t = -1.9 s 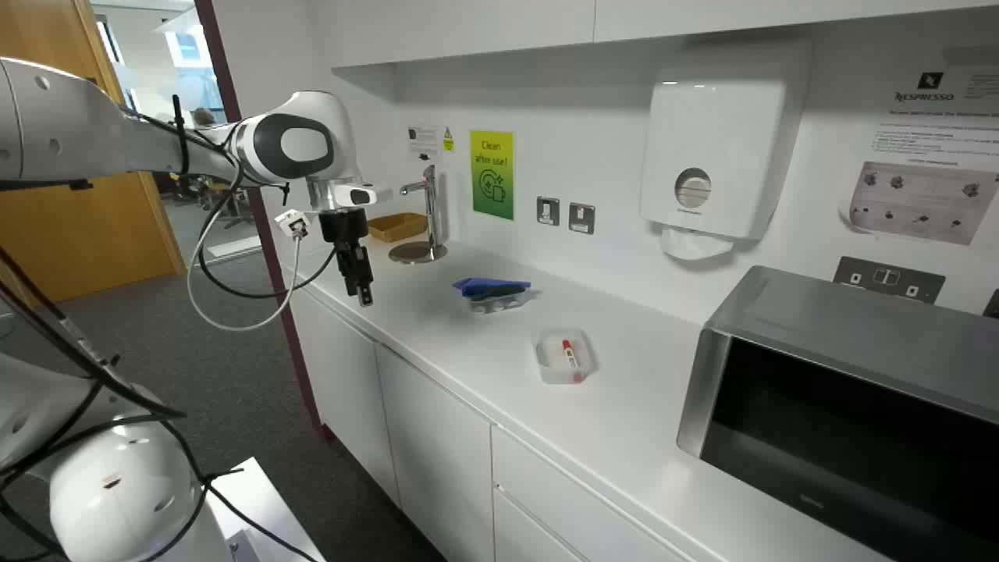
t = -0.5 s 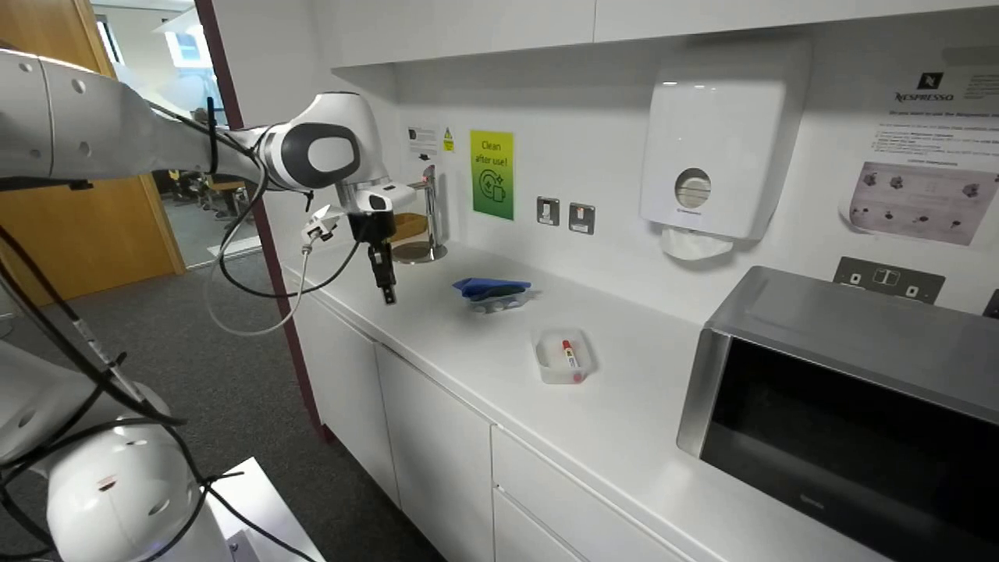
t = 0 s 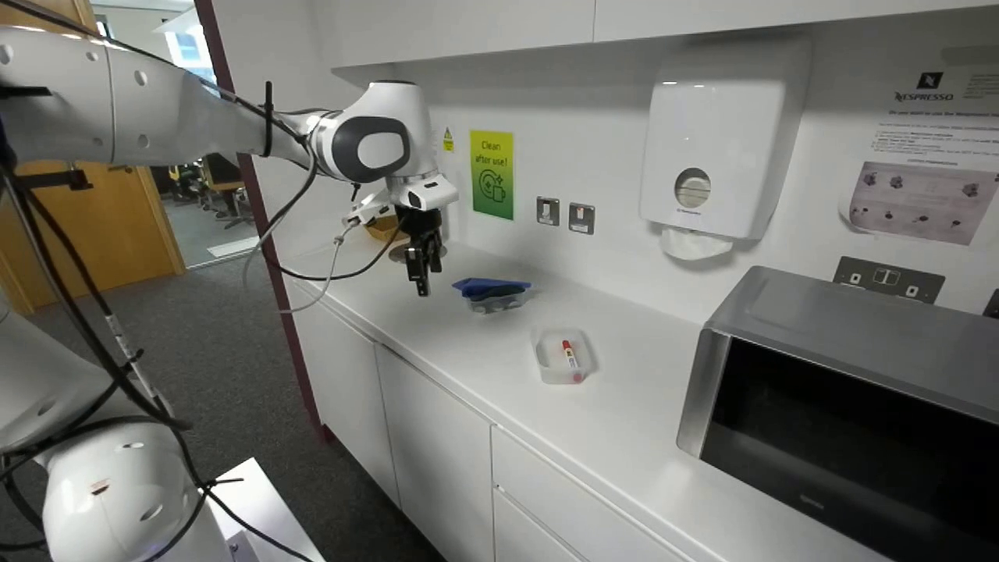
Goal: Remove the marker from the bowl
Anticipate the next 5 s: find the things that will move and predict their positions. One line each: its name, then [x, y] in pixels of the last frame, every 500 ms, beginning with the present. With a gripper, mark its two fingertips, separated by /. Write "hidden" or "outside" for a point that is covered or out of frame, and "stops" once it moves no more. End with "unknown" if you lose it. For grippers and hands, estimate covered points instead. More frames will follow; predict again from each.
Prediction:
gripper: [428, 296]/[438, 273] [437, 292]/[451, 268] [454, 285]/[477, 263] [506, 288]/[537, 271] [527, 289]/[562, 275] [527, 292]/[562, 279] [531, 301]/[565, 292] [544, 309]/[573, 303] [551, 323]/[581, 320] [547, 320]/[574, 318] [540, 325]/[567, 323]

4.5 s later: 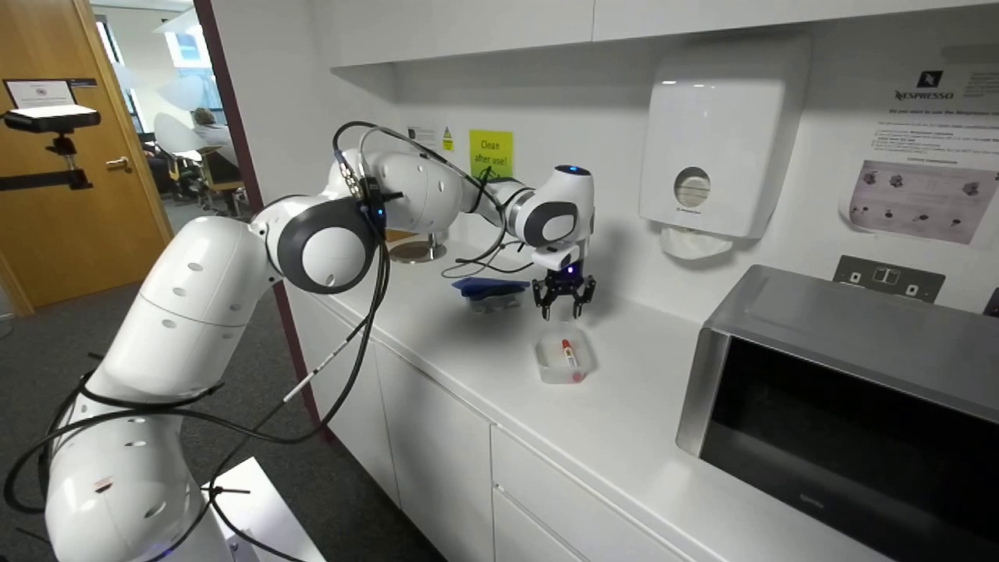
gripper: [548, 321]/[575, 318] [540, 324]/[567, 323] [542, 330]/[568, 329] [547, 341]/[573, 341] [546, 342]/[572, 343] [552, 355]/[579, 356] [553, 356]/[582, 355] [550, 355]/[579, 353] [546, 357]/[576, 356] [545, 356]/[576, 355] [554, 361]/[581, 361]

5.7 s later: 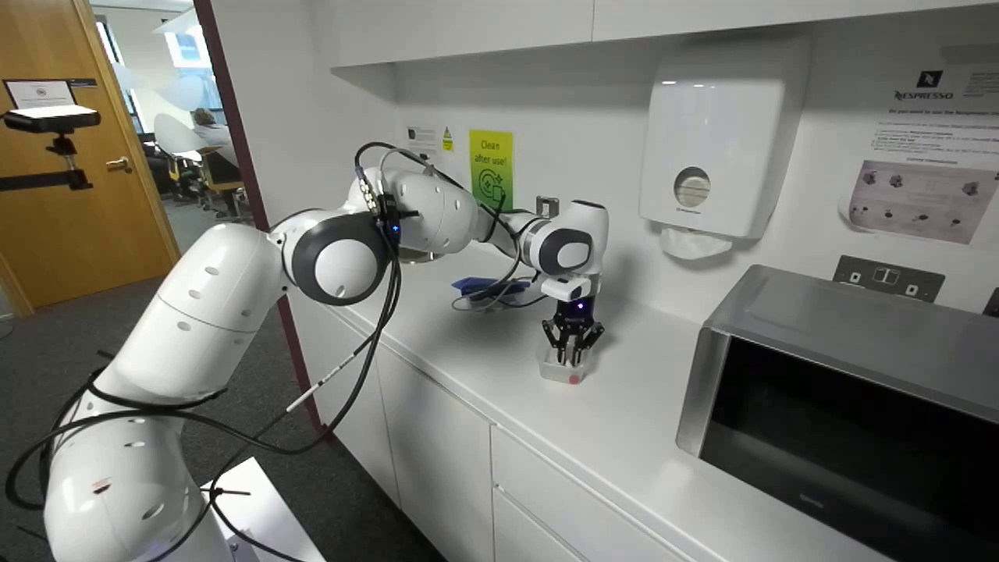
white marker with red cap: [571, 361] [571, 360] [569, 355] [567, 338] [555, 322] [529, 321] [518, 329] [516, 332] [515, 336] [514, 343] [514, 345]
gripper: [562, 365]/[574, 365] [563, 365]/[574, 365] [563, 362]/[571, 362] [563, 340]/[571, 340] [552, 324]/[560, 323] [523, 326]/[530, 324] [516, 331]/[523, 329] [516, 336]/[522, 334] [518, 338]/[523, 336] [518, 345]/[522, 342] [517, 349]/[522, 345]

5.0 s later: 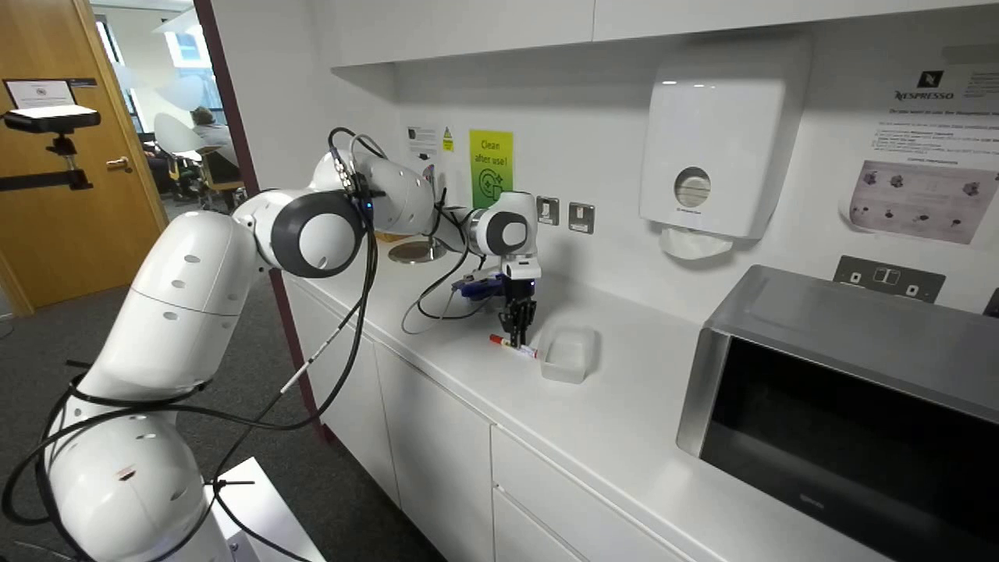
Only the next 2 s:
gripper: [517, 349]/[522, 345] [515, 343]/[530, 332] [518, 325]/[537, 311] [510, 318]/[531, 304] [503, 318]/[525, 304]

